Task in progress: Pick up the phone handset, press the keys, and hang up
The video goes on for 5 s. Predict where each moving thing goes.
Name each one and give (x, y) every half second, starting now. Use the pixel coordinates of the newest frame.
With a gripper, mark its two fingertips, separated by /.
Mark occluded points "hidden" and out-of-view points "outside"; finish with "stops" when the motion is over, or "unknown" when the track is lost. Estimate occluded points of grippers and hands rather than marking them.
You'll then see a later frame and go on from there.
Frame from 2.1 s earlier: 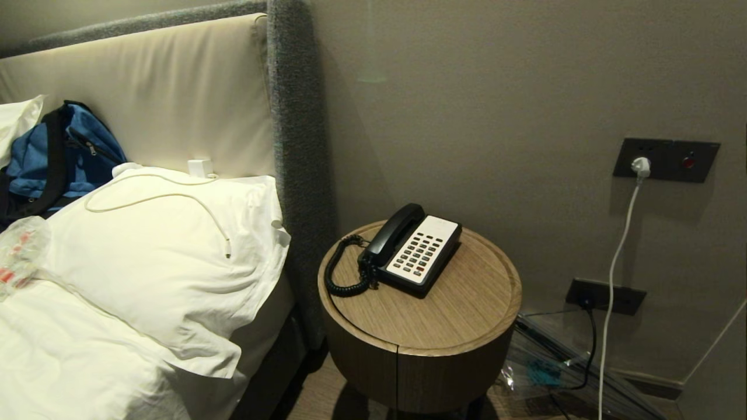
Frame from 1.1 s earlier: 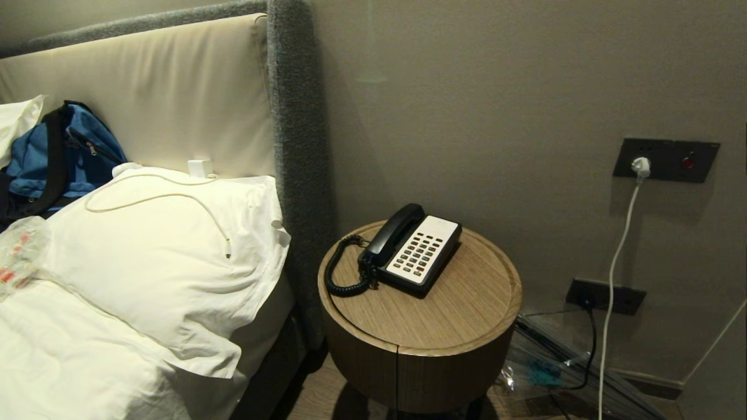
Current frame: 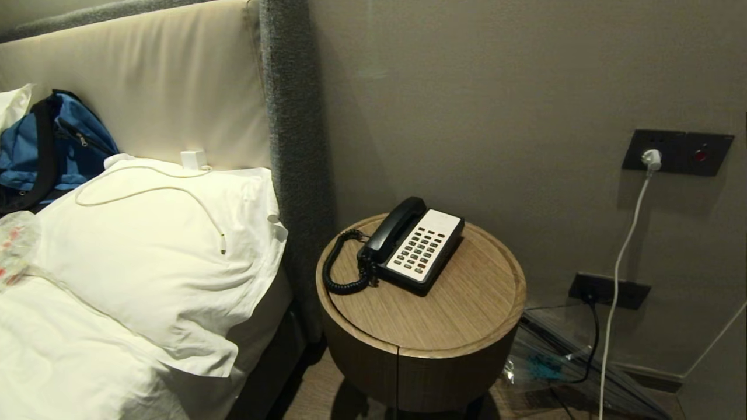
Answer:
black phone handset: (392, 230) (394, 218) (397, 206) (399, 193) (404, 182) (411, 173) stops
robot's left gripper: outside outside outside outside outside outside outside outside outside (182, 200)/(184, 201) (322, 178)/(324, 178)

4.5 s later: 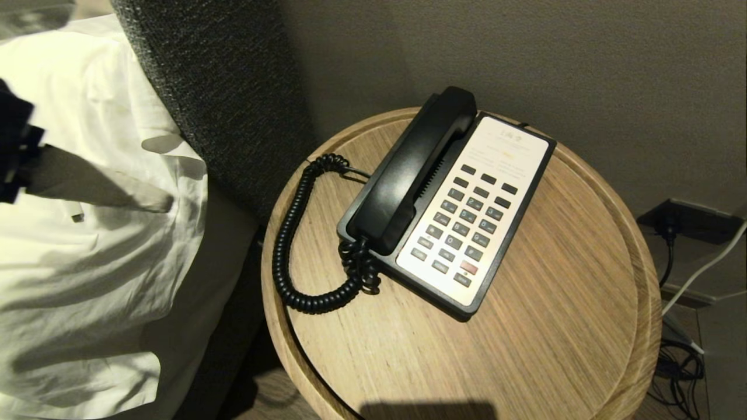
robot's left gripper: (165, 198)/(167, 198) (320, 178)/(323, 179) (341, 167)/(359, 172) (336, 146)/(405, 163) (358, 166)/(444, 209) (347, 161)/(441, 207) (347, 151)/(442, 197) (350, 154)/(444, 197) (341, 173)/(425, 232) (353, 161)/(436, 221) (351, 160)/(428, 211)

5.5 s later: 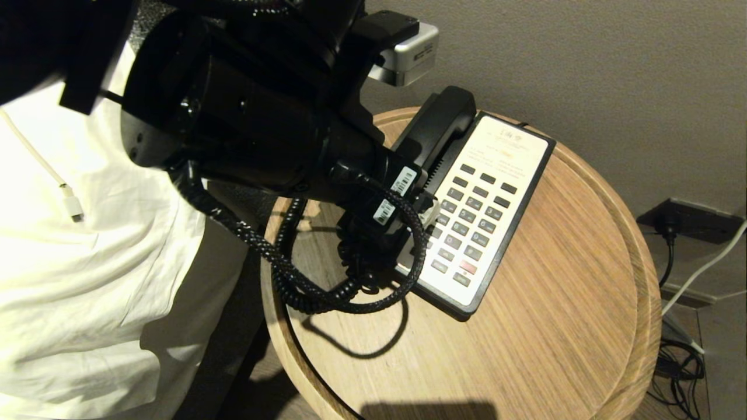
black phone handset: (413, 169) (413, 169) (407, 166) (399, 163) (391, 161) (370, 151) (341, 133) (314, 111) (267, 66) (202, 33) (146, 12)
robot's left gripper: (358, 161)/(436, 210) (373, 168)/(419, 196) (380, 171)/(411, 191) (374, 163)/(405, 182) (367, 149)/(401, 168) (345, 124)/(382, 143) (319, 98)/(359, 114) (308, 78)/(351, 89) (254, 32)/(298, 25) (204, 2)/outside outside

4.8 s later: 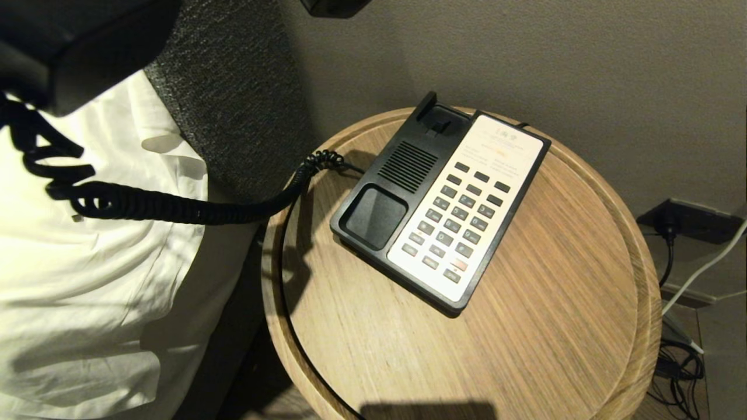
black phone handset: (146, 12) hidden hidden hidden hidden hidden hidden (9, 16) (6, 21) hidden hidden
robot's right gripper: outside outside outside outside outside outside outside (656, 206)/(657, 206) (512, 190)/(513, 190) (494, 199)/(495, 199) (488, 198)/(490, 198)

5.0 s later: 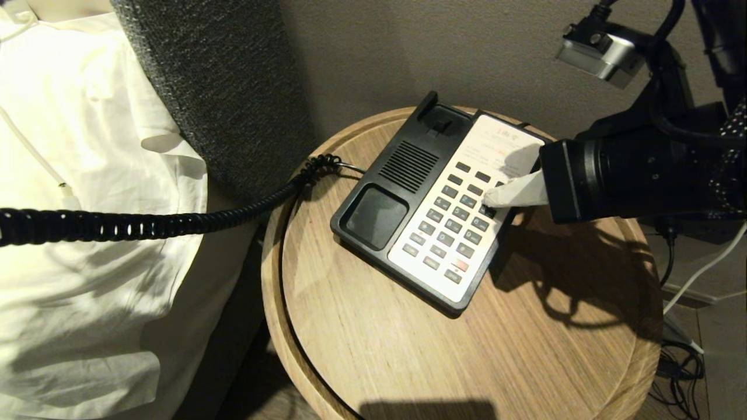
robot's right gripper: (488, 198)/(490, 198) (489, 202)/(490, 202) (487, 199)/(489, 199) (489, 199)/(490, 198) (502, 196)/(503, 196) (494, 206)/(496, 205) (493, 214)/(494, 213) (488, 223)/(489, 222) (481, 224)/(483, 223) (482, 225)/(483, 225) (477, 230)/(478, 229)

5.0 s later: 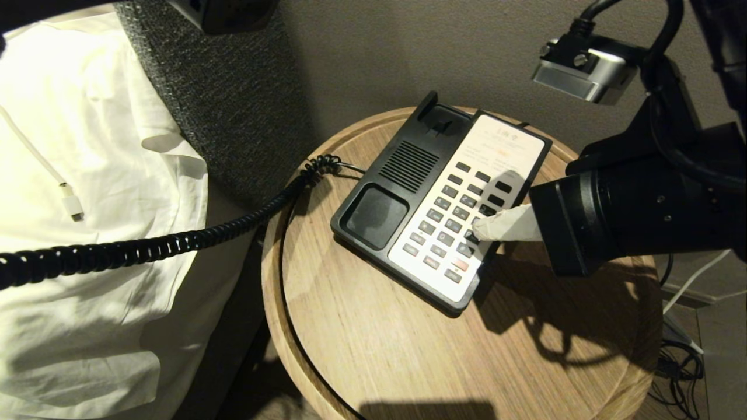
robot's right gripper: (477, 230)/(478, 229) (474, 230)/(476, 230) (471, 231)/(472, 230) (471, 230)/(472, 229) (473, 229)/(474, 229) (474, 234)/(475, 233) (481, 265)/(482, 264) (467, 273)/(468, 272) (455, 276)/(456, 275) (447, 274)/(448, 273) (447, 270)/(449, 269)

